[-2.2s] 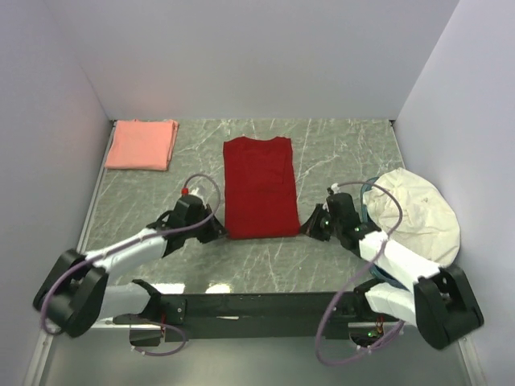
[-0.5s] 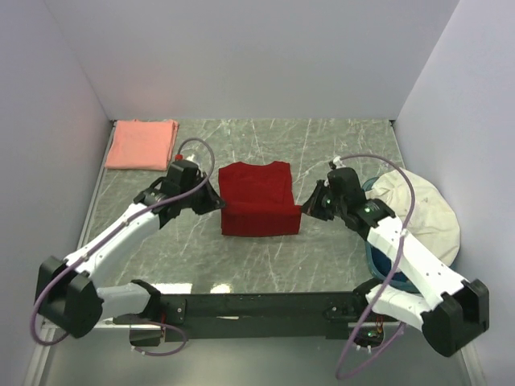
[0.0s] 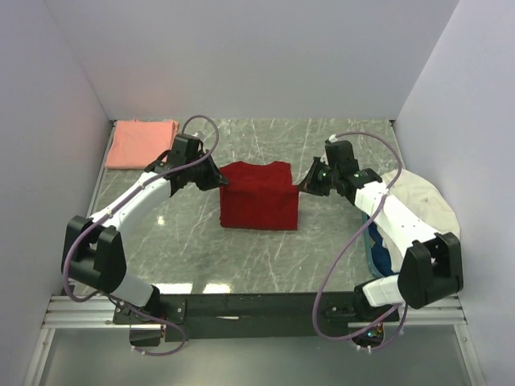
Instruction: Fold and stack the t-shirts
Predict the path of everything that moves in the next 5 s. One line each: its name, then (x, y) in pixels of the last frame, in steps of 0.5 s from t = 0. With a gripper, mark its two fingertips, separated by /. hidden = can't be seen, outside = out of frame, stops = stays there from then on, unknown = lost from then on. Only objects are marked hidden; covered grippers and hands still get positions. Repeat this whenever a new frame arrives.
red t-shirt: (258, 196) (258, 193) (258, 187) (256, 185) (254, 180) (252, 180) stops
robot's left gripper: (228, 182)/(228, 182) (229, 171)/(229, 171) (228, 163)/(228, 163) (224, 162)/(224, 162) (219, 163)/(219, 163) (207, 159)/(213, 155) (227, 166)/(227, 166) (217, 168)/(219, 167) (221, 164)/(223, 162) (235, 202)/(237, 200) (230, 198)/(233, 197)
robot's right gripper: (299, 188)/(299, 188) (297, 171)/(297, 171) (290, 157)/(290, 157) (286, 156)/(286, 156) (282, 147)/(282, 147) (290, 147)/(295, 150) (255, 166)/(259, 167) (258, 192)/(262, 192) (258, 194)/(262, 194) (258, 191)/(261, 192) (246, 195)/(250, 195)

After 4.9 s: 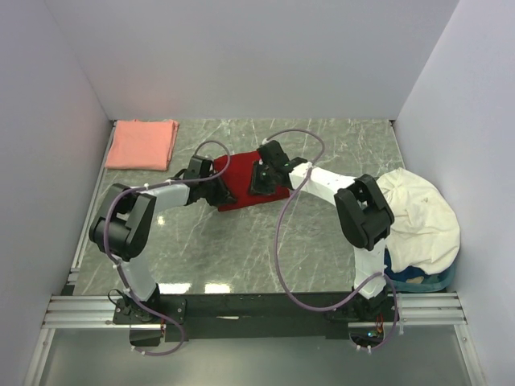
red t-shirt: (249, 180) (246, 180) (246, 180) (246, 180) (244, 178) (212, 162) (183, 149) (165, 138) (163, 136) (160, 134) (153, 131)
robot's left gripper: (234, 200)/(236, 199) (210, 192)/(220, 184) (207, 191)/(219, 181) (211, 186)/(220, 179) (213, 179)/(213, 179) (184, 147)/(184, 147) (158, 129)/(158, 129) (152, 113)/(152, 113) (151, 108)/(151, 108) (150, 103)/(150, 103) (140, 102)/(140, 102)
robot's right gripper: (249, 193)/(252, 193) (245, 199)/(248, 199) (243, 199)/(247, 200) (241, 190)/(245, 190) (255, 193)/(258, 194) (274, 204)/(277, 205) (275, 207)/(279, 207) (274, 206)/(277, 206) (274, 206)/(277, 206) (274, 205)/(278, 205) (271, 203)/(274, 203)

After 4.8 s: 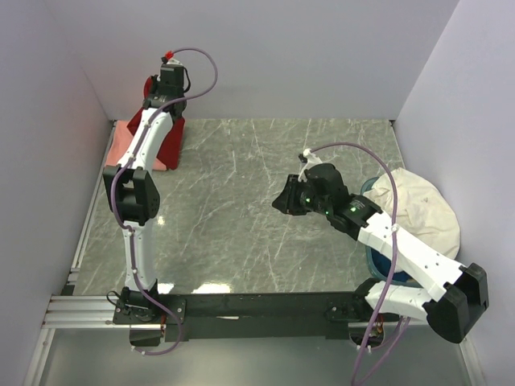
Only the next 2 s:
red t-shirt: (159, 133) (144, 129) (142, 141) stops
robot's left gripper: (147, 102)/(147, 102) (125, 104)/(125, 104) (106, 133)/(129, 129) (110, 119)/(133, 105) (177, 159)/(198, 145)
robot's right gripper: (273, 204)/(277, 203) (267, 205)/(271, 205) (264, 207)/(269, 207) (271, 200)/(276, 200) (284, 200)/(290, 200)

